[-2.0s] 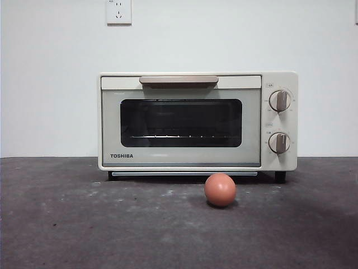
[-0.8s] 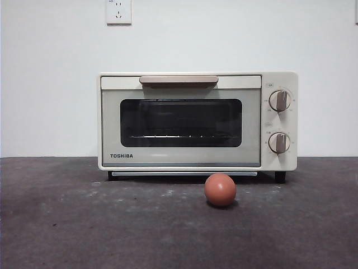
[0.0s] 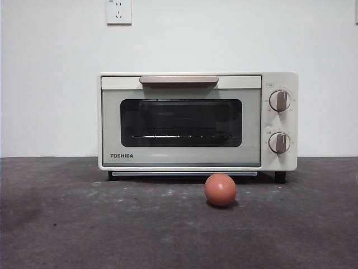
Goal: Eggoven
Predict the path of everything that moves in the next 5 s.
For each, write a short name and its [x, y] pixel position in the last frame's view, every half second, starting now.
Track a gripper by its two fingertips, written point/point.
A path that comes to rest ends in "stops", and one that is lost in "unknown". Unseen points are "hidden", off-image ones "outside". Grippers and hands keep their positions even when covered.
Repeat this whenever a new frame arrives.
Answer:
brown egg: [220, 190] [220, 190] [220, 190] [220, 190] [221, 190] [235, 140] [281, 25] hidden hidden hidden hidden
left gripper: outside outside outside outside outside outside [88, 9]/[91, 5] [133, 36]/[136, 32] [160, 65]/[163, 63] [167, 75]/[170, 73] [176, 81]/[179, 79]
right gripper: outside [263, 51]/[301, 89] [200, 151]/[244, 159] [199, 187]/[242, 190] [203, 200]/[237, 200] [219, 151]/[249, 149] [259, 32]/[290, 44] outside outside outside outside

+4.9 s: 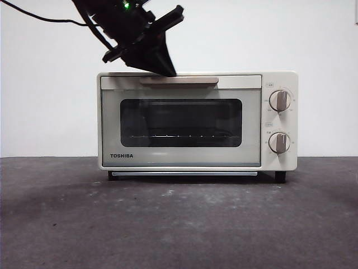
brown egg: hidden hidden hidden [269, 11] [210, 94] [219, 120] [223, 131] stops
toaster oven door: [181, 121] [181, 128] [179, 172] [179, 175] stops
left gripper: [173, 78]/[176, 76] [198, 104]/[202, 101] [209, 126]/[214, 123] [118, 4]/[122, 3] outside outside outside outside outside outside [22, 11]/[25, 7]
right gripper: outside outside outside [246, 15]/[275, 31] [194, 98]/[222, 101] [203, 125]/[230, 126] [208, 136]/[234, 137] [209, 136]/[236, 138] [210, 136]/[237, 138] [211, 124]/[237, 128] [225, 48]/[252, 58]

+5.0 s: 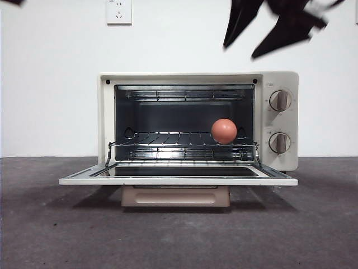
brown egg: [224, 131] [224, 131] [224, 131] [224, 125] [219, 123] stops
toaster oven door: [179, 175] [179, 175] [179, 175] [180, 155] [181, 121] stops
left gripper: [20, 6]/[23, 2] [60, 123]/[63, 119] [79, 186]/[81, 182] [92, 176]/[95, 172] [108, 117]/[109, 113] [103, 83]/[105, 80] [58, 34]/[60, 30] outside outside outside outside
right gripper: [225, 48]/[252, 58] outside outside outside outside outside outside [292, 0]/[319, 2] [291, 0]/[318, 2] outside outside

